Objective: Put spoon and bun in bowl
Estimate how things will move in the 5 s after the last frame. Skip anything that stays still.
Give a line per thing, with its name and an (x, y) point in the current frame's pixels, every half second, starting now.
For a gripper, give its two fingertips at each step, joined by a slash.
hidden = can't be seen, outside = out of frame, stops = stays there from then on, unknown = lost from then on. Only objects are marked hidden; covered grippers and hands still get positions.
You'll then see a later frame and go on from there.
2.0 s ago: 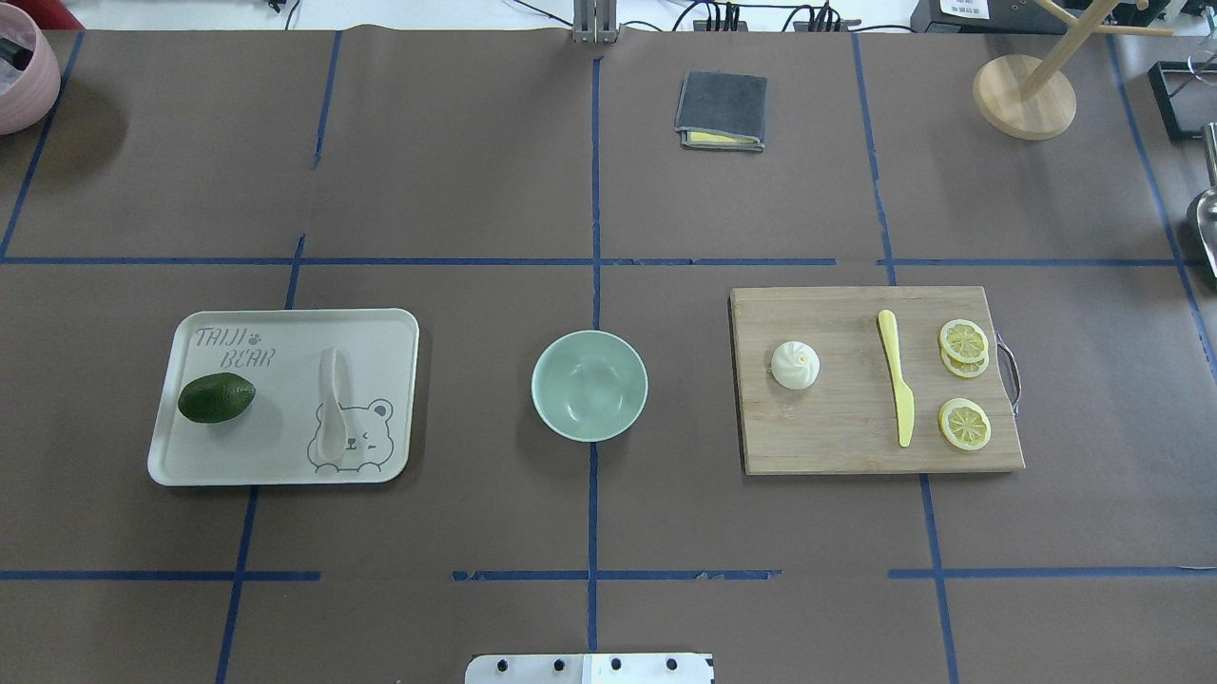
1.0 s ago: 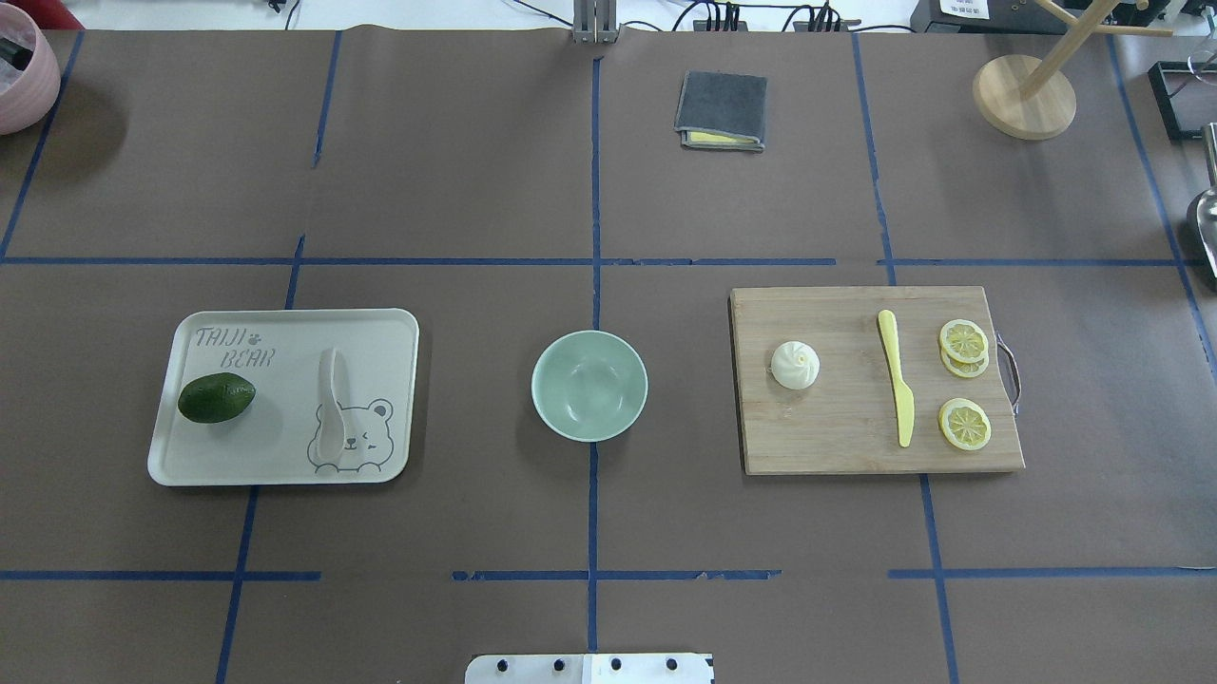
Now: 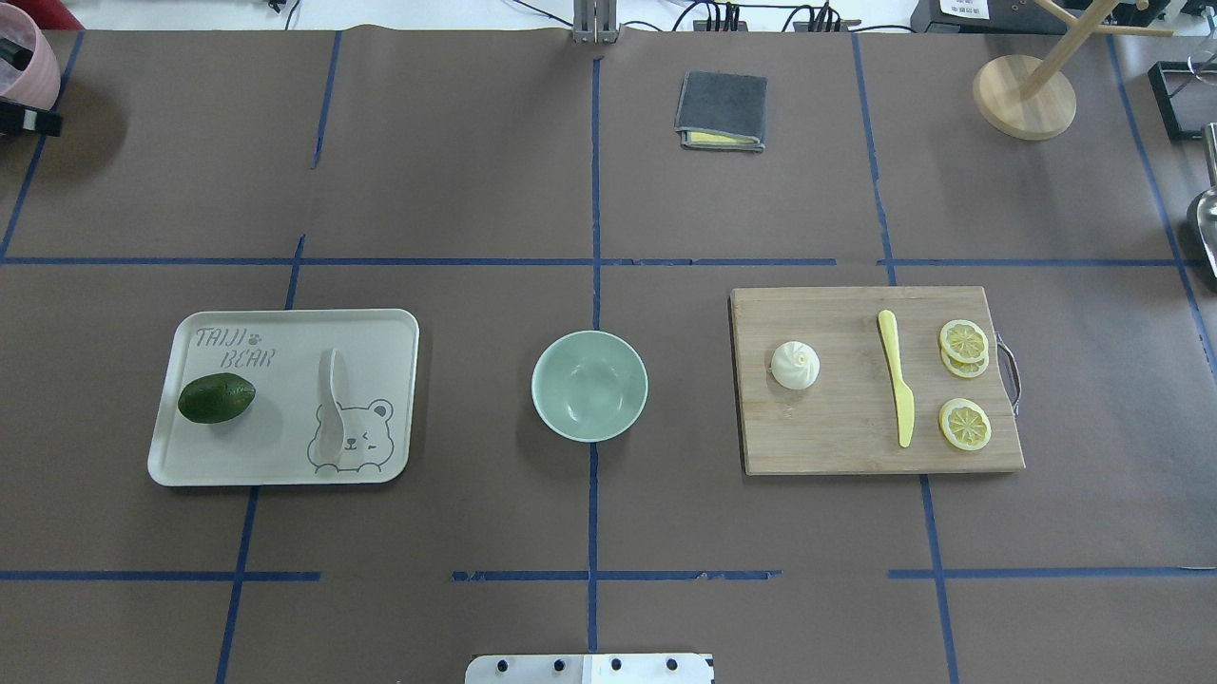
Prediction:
white ceramic spoon: (333, 405) (333, 405) (333, 405) (333, 405) (333, 405) (334, 404) (344, 393) (395, 376) (487, 353) (548, 357) (567, 371)
robot's left gripper: outside/(58, 124) (198, 194)/(263, 212) (283, 310)/(350, 308) (309, 359)/(359, 348) (316, 376)/(364, 366) (333, 374)/(349, 371) (349, 363)/(361, 361) (422, 329)/(434, 323) (505, 313)/(516, 305) (540, 338)/(552, 329) (525, 350)/(569, 327)

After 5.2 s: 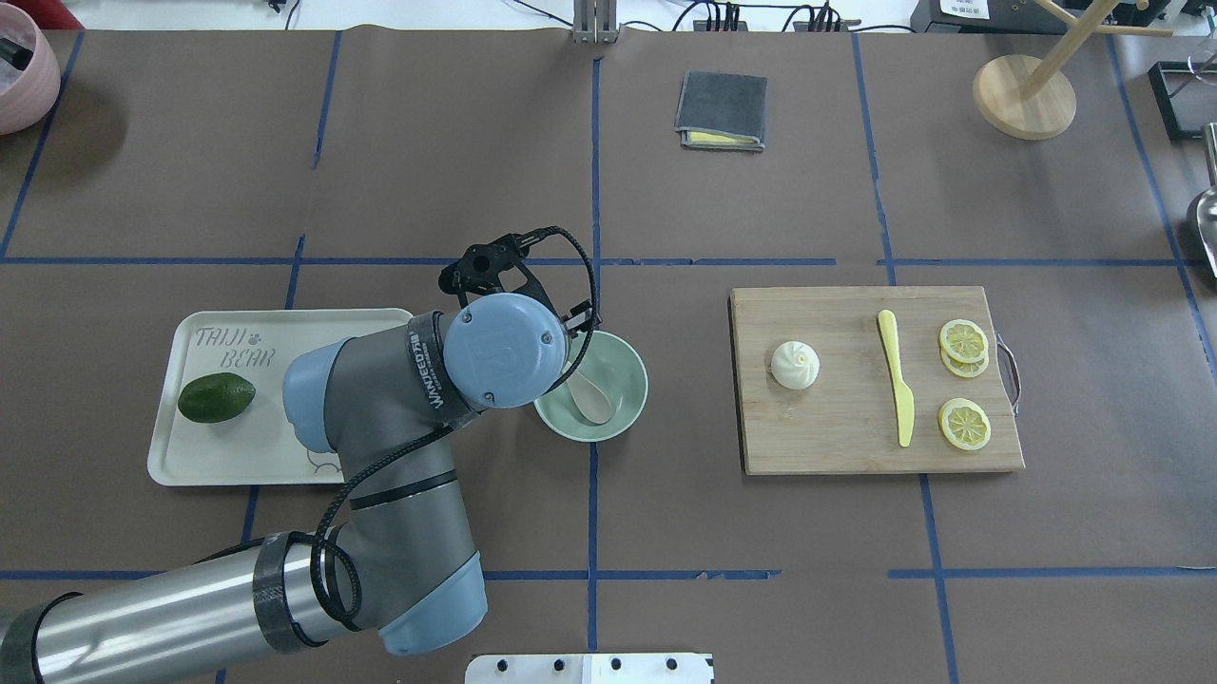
white steamed bun: (795, 365) (795, 365) (795, 365) (795, 365) (795, 365) (795, 365) (795, 365) (795, 365) (795, 365) (778, 369) (651, 374)
robot's left gripper: (503, 350)/(566, 327) (378, 247)/(458, 261) (51, 89)/(125, 128) outside outside outside outside outside outside outside outside
robot's right gripper: outside outside outside (1084, 120)/(1146, 96) (907, 181)/(977, 164) (791, 298)/(866, 281) (769, 346)/(834, 330) (757, 355)/(811, 342) (770, 357)/(806, 348) (764, 354)/(772, 353) (648, 352)/(654, 352)

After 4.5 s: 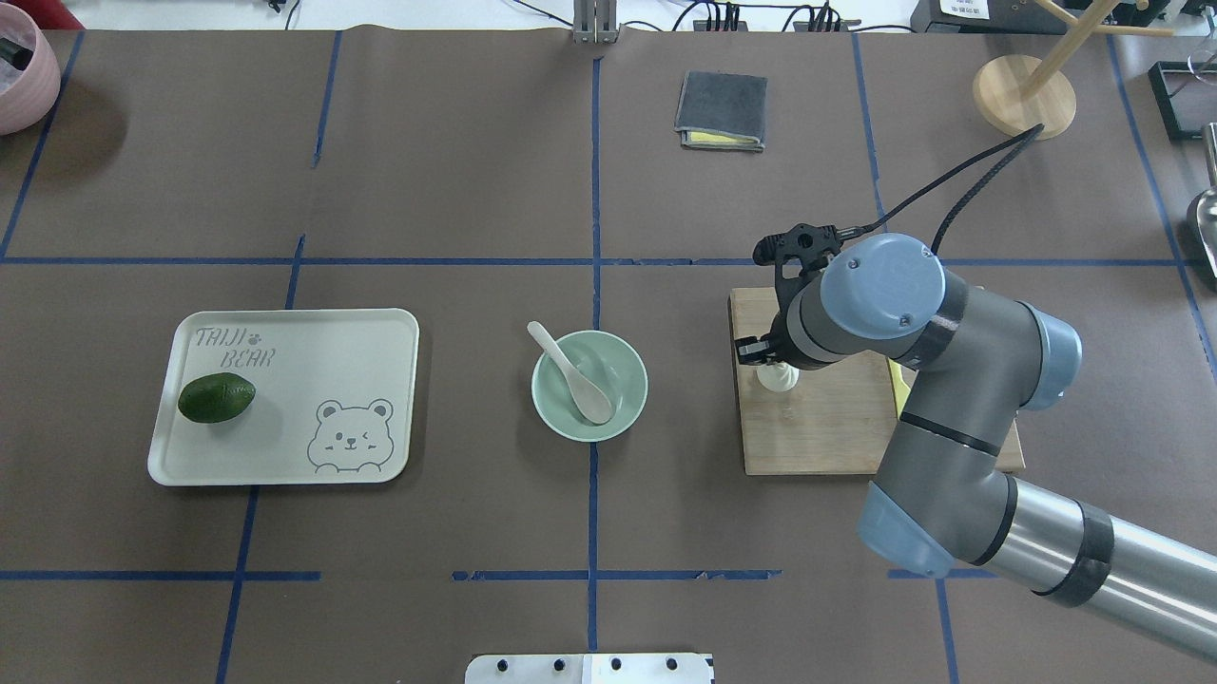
white steamed bun: (778, 369) (651, 374) hidden hidden (595, 408) stops
robot's right gripper: (764, 354)/(772, 353) (648, 352)/(654, 352) (585, 391)/(592, 391) (582, 384)/(610, 383) (595, 319)/(672, 313) (880, 169)/(954, 145) (1207, 151)/outside outside outside stops

